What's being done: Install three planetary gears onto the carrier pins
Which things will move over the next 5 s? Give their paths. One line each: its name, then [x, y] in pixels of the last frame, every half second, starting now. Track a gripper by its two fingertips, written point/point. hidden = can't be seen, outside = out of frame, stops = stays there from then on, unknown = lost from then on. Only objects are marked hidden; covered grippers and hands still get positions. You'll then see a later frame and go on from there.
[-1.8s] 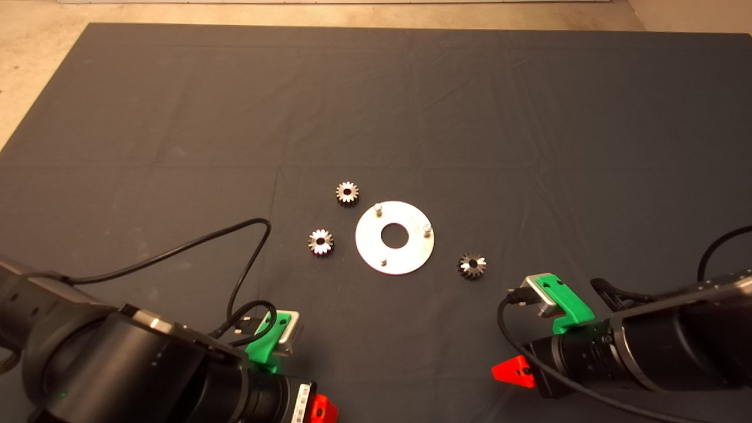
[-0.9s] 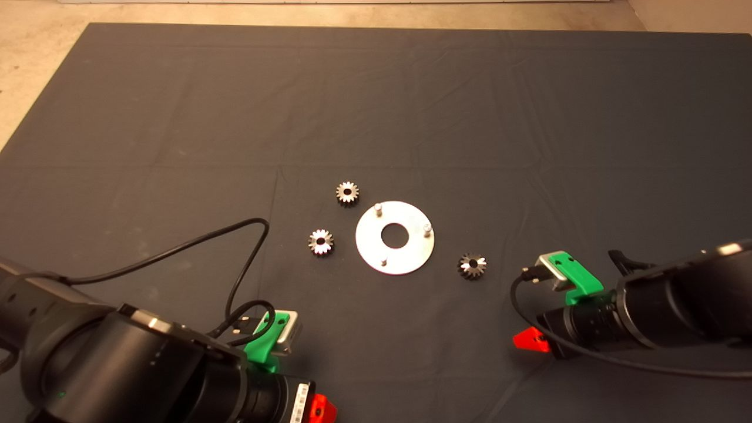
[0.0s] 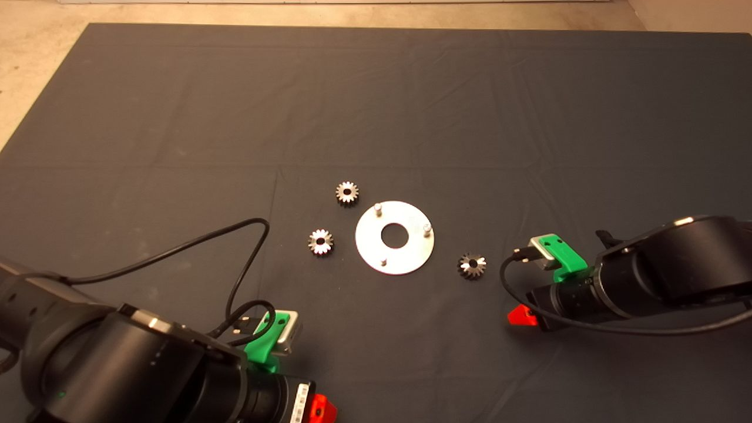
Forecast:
robot's right gripper: [515, 318]/[556, 308] [487, 305]/[524, 293] [476, 299]/[512, 287] [466, 274]/[502, 263] [464, 274]/[499, 262] [454, 269]/[489, 257] [456, 274]/[488, 263] [459, 276]/[486, 266] [462, 274]/[483, 266] stops

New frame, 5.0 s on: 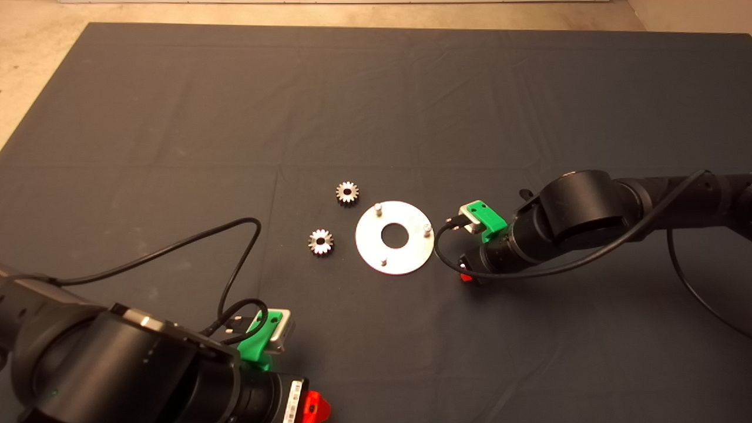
small steel gear: [472, 266] [471, 268] [472, 250] [441, 237] [425, 226] stops
robot's right gripper: [465, 275]/[480, 268] [465, 278]/[478, 270] [466, 258]/[480, 251] [429, 252]/[442, 244] [420, 232]/[432, 223] [426, 230]/[438, 221] [420, 234]/[430, 225] [429, 232]/[440, 222] stops

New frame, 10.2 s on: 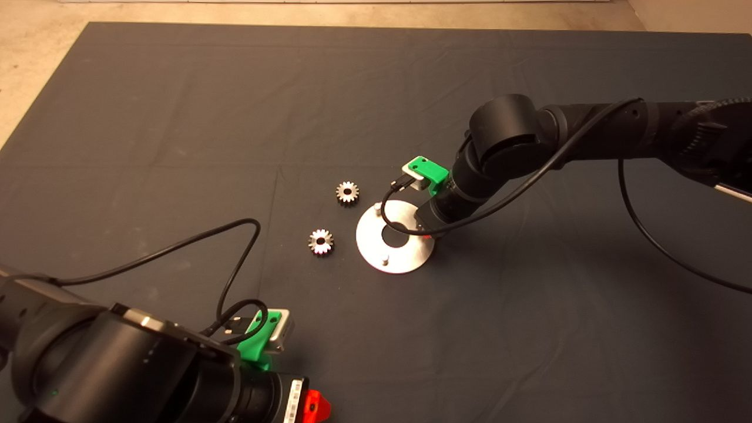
robot's left gripper: [258, 407]/[321, 411] [258, 407]/[321, 411] [258, 407]/[321, 411] [258, 395]/[321, 399] [267, 344]/[325, 361] [278, 271]/[326, 292] [276, 234]/[322, 257] [276, 228]/[321, 251] [285, 228]/[330, 251] [290, 243]/[334, 265] [292, 237]/[335, 259]
robot's right gripper: [428, 233]/[439, 224] [426, 235]/[440, 224] [422, 238]/[441, 222] [479, 229]/[503, 213] [574, 307]/[600, 288] [586, 329]/[612, 308] [585, 342]/[611, 322] stops

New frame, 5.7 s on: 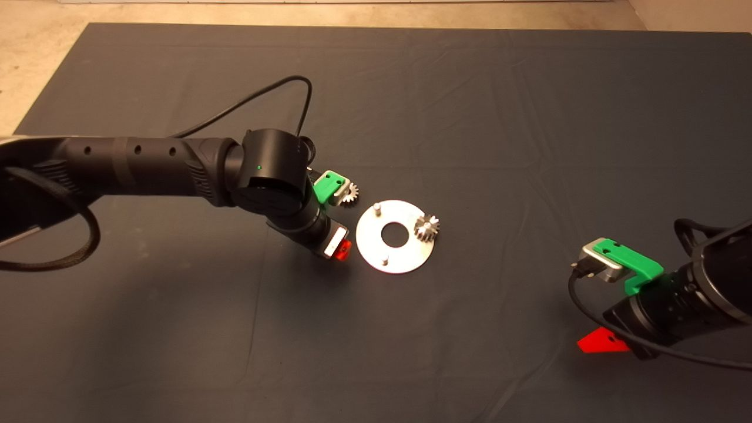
robot's left gripper: [298, 232]/[342, 254] [302, 239]/[343, 260] [306, 242]/[342, 261] [309, 244]/[340, 260] [312, 245]/[337, 258] [314, 246]/[334, 256] [316, 246]/[332, 254] [317, 246]/[331, 253] [325, 258]/[337, 265] [332, 240]/[344, 247] [361, 241]/[373, 249]

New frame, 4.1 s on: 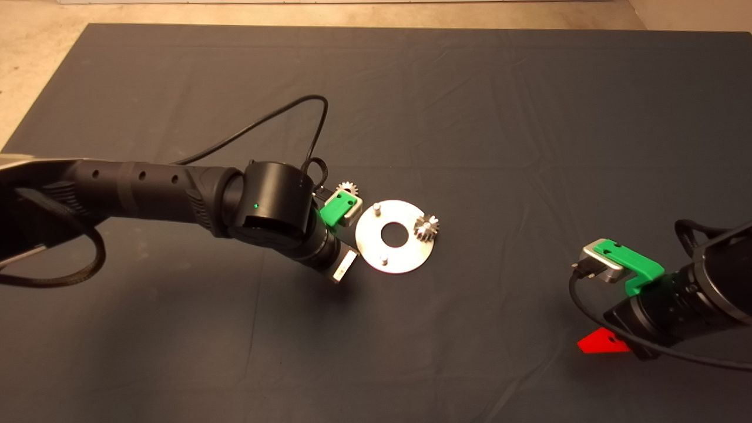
robot's left gripper: [325, 255]/[337, 262] [338, 235]/[350, 243] [371, 243]/[384, 251] [377, 246]/[391, 253] [377, 252]/[391, 260] [377, 263]/[390, 270] [375, 267]/[388, 274] [374, 260]/[386, 266] [376, 260]/[389, 266] [383, 264]/[396, 270] [383, 263]/[397, 270]

